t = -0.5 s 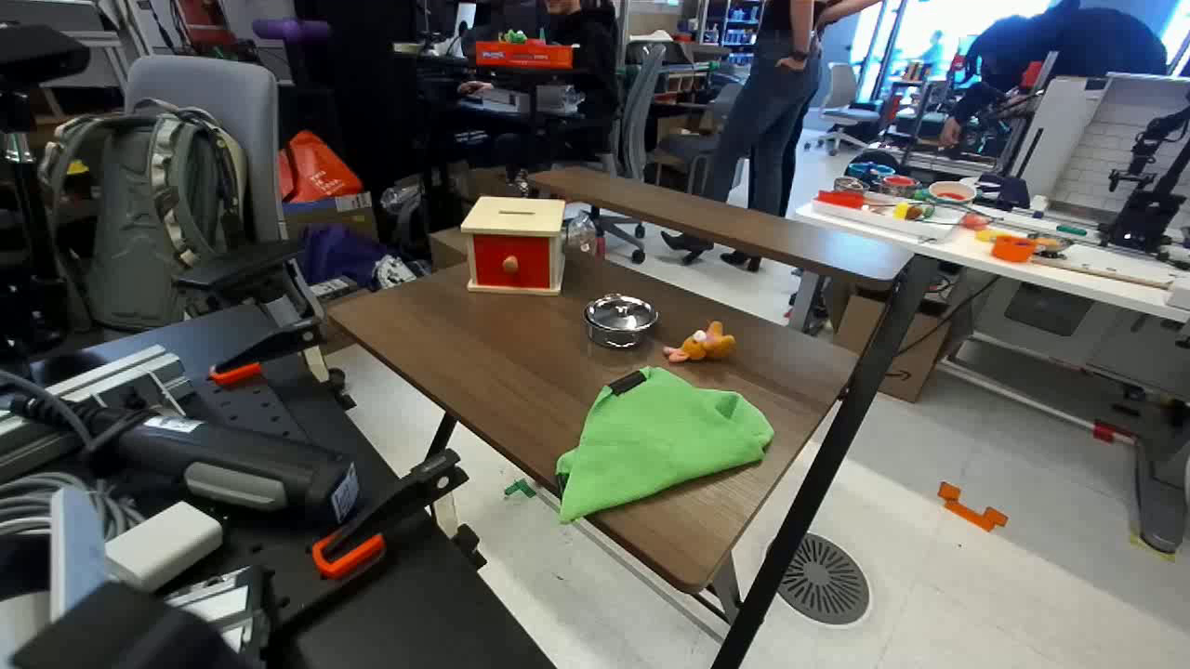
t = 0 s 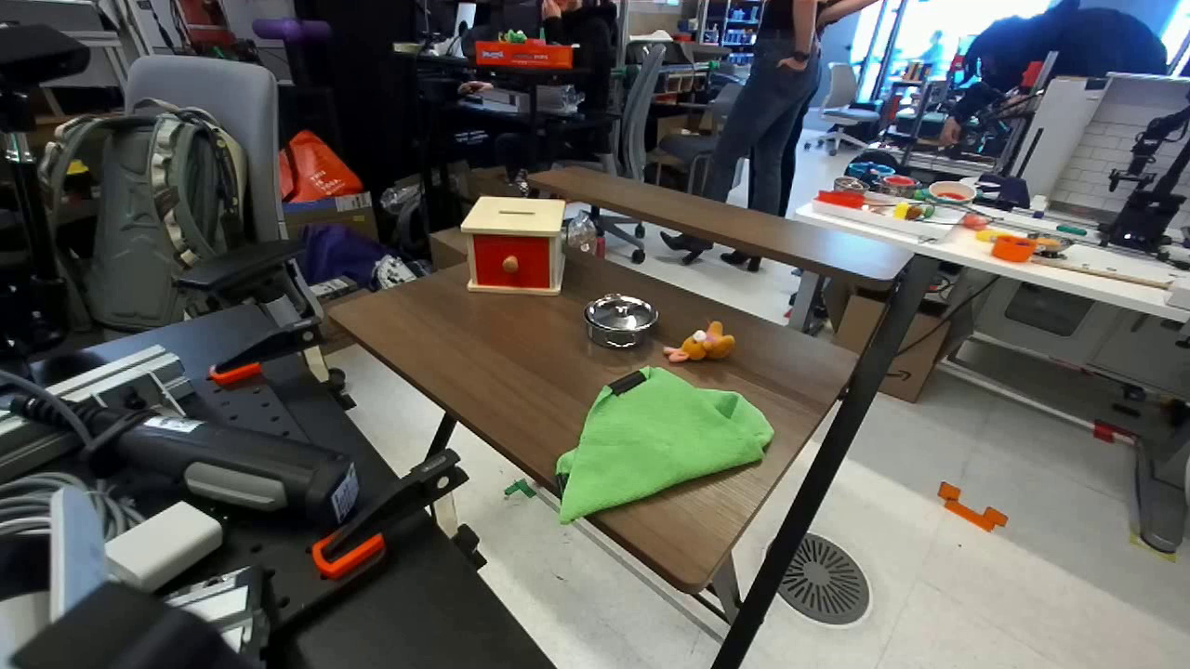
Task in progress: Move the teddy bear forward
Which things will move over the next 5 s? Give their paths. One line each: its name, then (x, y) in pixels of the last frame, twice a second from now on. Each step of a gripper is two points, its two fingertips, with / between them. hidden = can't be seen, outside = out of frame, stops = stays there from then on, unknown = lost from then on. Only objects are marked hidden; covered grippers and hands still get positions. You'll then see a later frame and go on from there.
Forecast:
orange teddy bear: (703, 344) (703, 344) (703, 344) (703, 344) (703, 344) (703, 344) (703, 344) (703, 344) (703, 344) (693, 335) (681, 326)
gripper: outside outside (780, 109)/(665, 99) (731, 247)/(656, 219) (731, 260)/(658, 231) (726, 290)/(656, 260) (730, 328)/(668, 296) (740, 349)/(685, 316) (742, 355)/(695, 324) (729, 349)/(710, 337) (721, 341)/(719, 340)

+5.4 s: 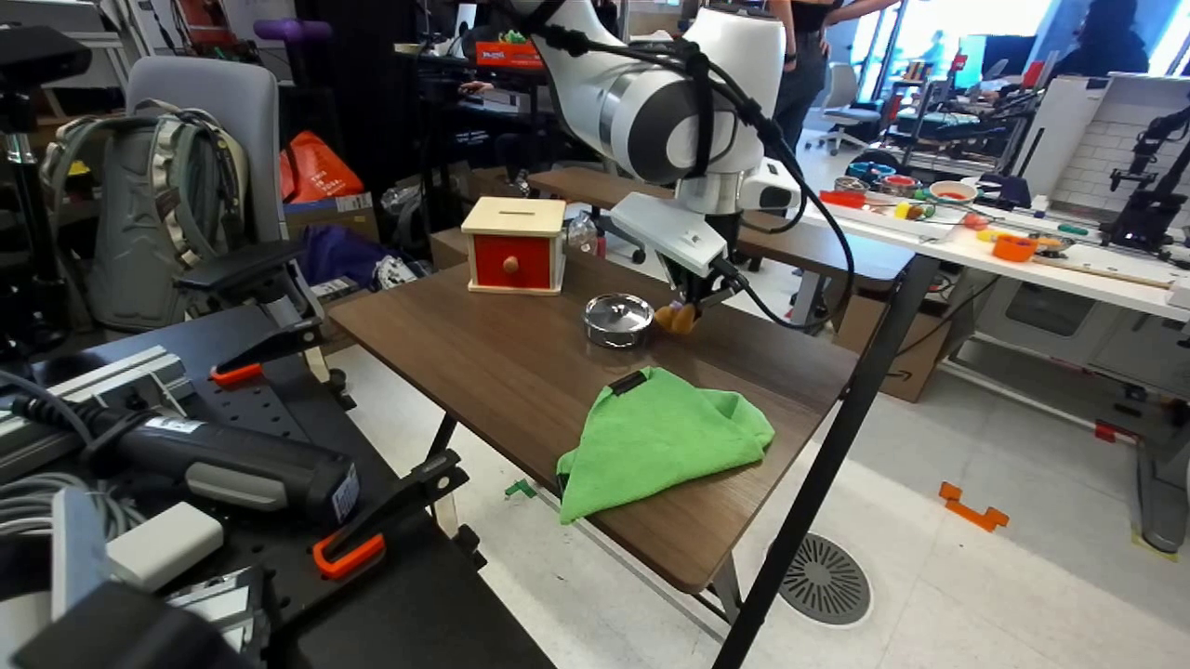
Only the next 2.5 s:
orange teddy bear: (671, 318) (588, 298) (504, 279) (460, 316) (457, 346) (461, 357)
gripper: (694, 319)/(692, 318) (647, 267)/(644, 266) (529, 280)/(527, 279) (482, 315)/(480, 314) (485, 349)/(478, 346) (530, 336)/(490, 322)

